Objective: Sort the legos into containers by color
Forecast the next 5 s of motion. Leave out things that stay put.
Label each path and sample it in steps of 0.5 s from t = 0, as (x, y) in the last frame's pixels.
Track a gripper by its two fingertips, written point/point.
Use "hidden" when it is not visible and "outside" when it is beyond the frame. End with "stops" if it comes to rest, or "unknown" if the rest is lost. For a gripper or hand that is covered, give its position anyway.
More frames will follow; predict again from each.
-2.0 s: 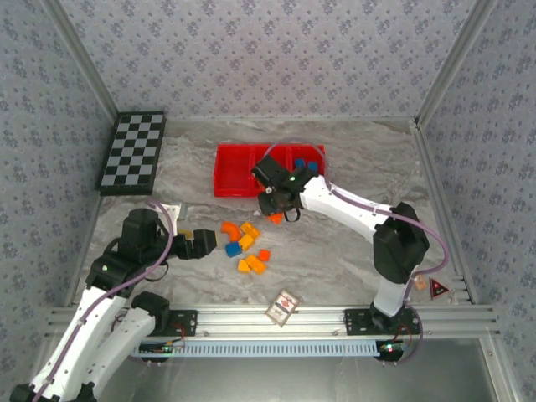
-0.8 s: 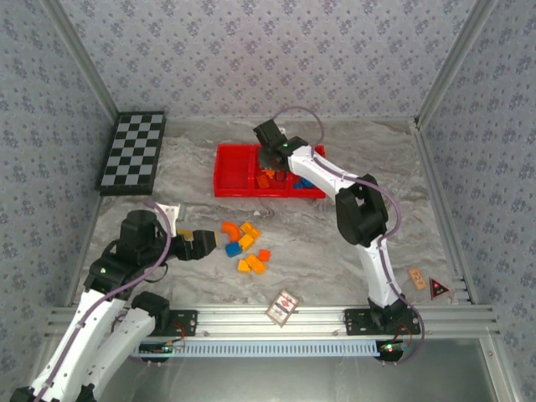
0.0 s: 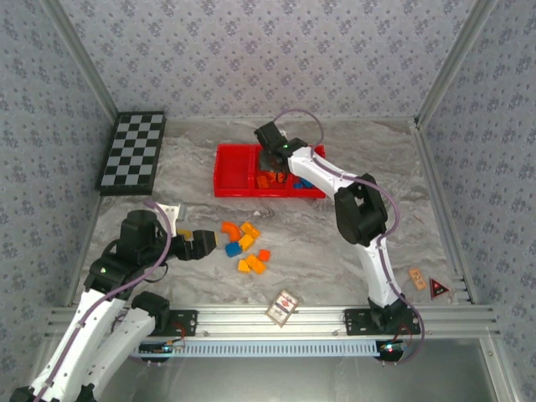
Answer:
robot's right gripper: (267, 163)/(281, 163) (264, 175)/(285, 174) (253, 206)/(275, 201) (246, 221)/(265, 214) (241, 228)/(259, 219) (241, 233)/(256, 226) (245, 232)/(256, 226) (246, 229)/(260, 223) (243, 225)/(257, 219) (242, 224)/(255, 219) (247, 222)/(259, 217)

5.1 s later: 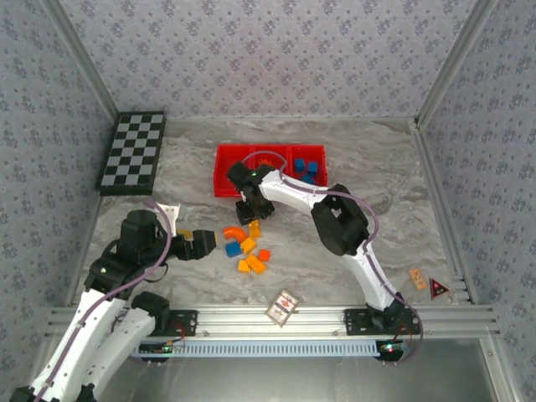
yellow sloped lego brick: (255, 229) (256, 229) (257, 229) (257, 229) (254, 225) (247, 206) (240, 186) (233, 170) stops
robot's left gripper: (191, 234)/(215, 235) (191, 234)/(215, 235) (191, 234)/(215, 235) (191, 234)/(215, 235) (190, 234)/(215, 235) (190, 234)/(215, 235) (190, 234)/(215, 235) (191, 234)/(215, 235) (191, 235)/(216, 235) (189, 237)/(215, 235) (194, 250)/(221, 249)
robot's right gripper: (248, 222)/(259, 218) (250, 224)/(261, 220) (251, 223)/(263, 219) (255, 224)/(270, 222) (252, 225)/(265, 225) (256, 223)/(264, 222) (241, 182)/(247, 181) (231, 156)/(238, 155) (224, 156)/(242, 154) (251, 177)/(279, 175) (287, 205)/(316, 202)

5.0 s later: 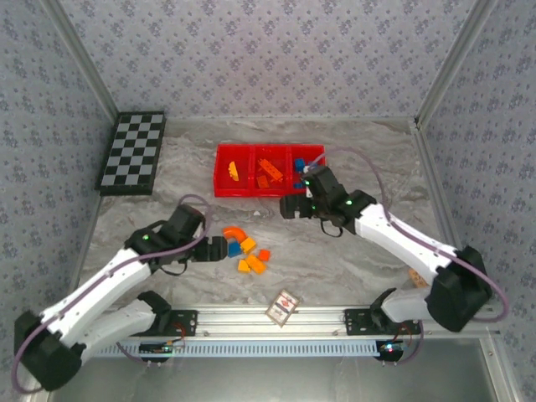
robot's left gripper: (193, 249)/(221, 248) (215, 252)/(239, 254) (227, 260)/(248, 265) (232, 263)/(250, 270) (229, 265)/(243, 269) (226, 266)/(241, 270) (227, 263)/(242, 267) (229, 261)/(243, 264) (233, 262)/(242, 264) (228, 256)/(238, 258) (207, 197)/(217, 196)
robot's right gripper: (286, 205)/(315, 202) (319, 216)/(348, 217) (325, 216)/(353, 220) (327, 215)/(354, 219) (329, 217)/(356, 222) (330, 218)/(358, 223) stops

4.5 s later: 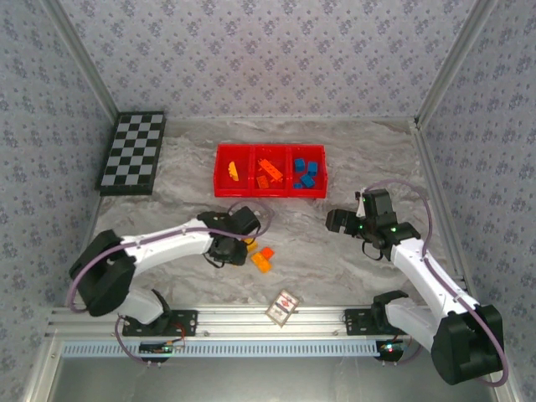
small yellow lego brick: hidden hidden hidden (244, 153) (243, 160) (241, 169) stops
robot's left gripper: (228, 256)/(237, 258) (207, 196)/(217, 195) (226, 165)/(235, 164) (238, 151)/(246, 150) (236, 152)/(245, 150) (227, 163)/(245, 160) (209, 173)/(234, 166) (221, 242)/(252, 234) (244, 251)/(272, 247) (250, 261)/(275, 257) (247, 266)/(268, 262)
robot's right gripper: (332, 219)/(359, 225) (334, 219)/(361, 224) (346, 218)/(373, 226) (347, 220)/(374, 228) (347, 220)/(375, 228) (348, 220)/(375, 229) (355, 219)/(383, 230) stops

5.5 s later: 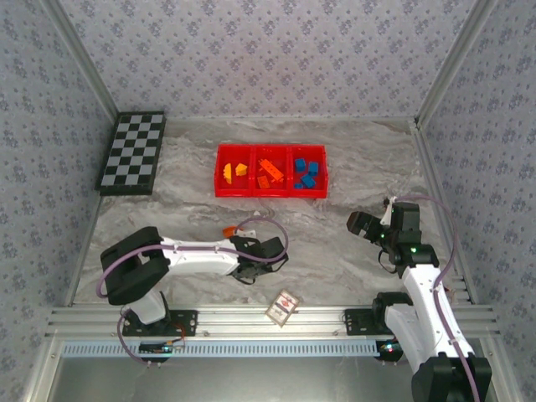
long rounded yellow lego brick: hidden hidden hidden (221, 190) (253, 231) (287, 249) (293, 251) stops
robot's left gripper: (246, 266)/(262, 262) (244, 266)/(257, 262) (223, 255)/(234, 252) (205, 193)/(217, 189) (225, 158)/(236, 156) (214, 194)/(236, 192) (259, 223)/(281, 237) (280, 234)/(285, 259) (285, 238)/(282, 261) (293, 239)/(290, 258) (292, 250)/(291, 255)

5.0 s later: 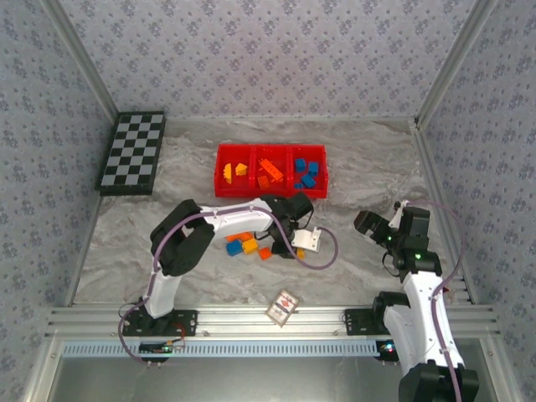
long rounded yellow lego brick: (294, 252) (280, 223) (246, 162) hidden (236, 182) stops
robot's left gripper: (292, 250)/(292, 255) (276, 219)/(276, 223) (242, 163)/(245, 166) (229, 171)/(232, 174) (225, 170)/(235, 177) (233, 191)/(244, 200) (244, 228)/(260, 255) (241, 237)/(253, 260) (243, 237)/(253, 258) (246, 237)/(254, 255) (245, 241)/(251, 254)

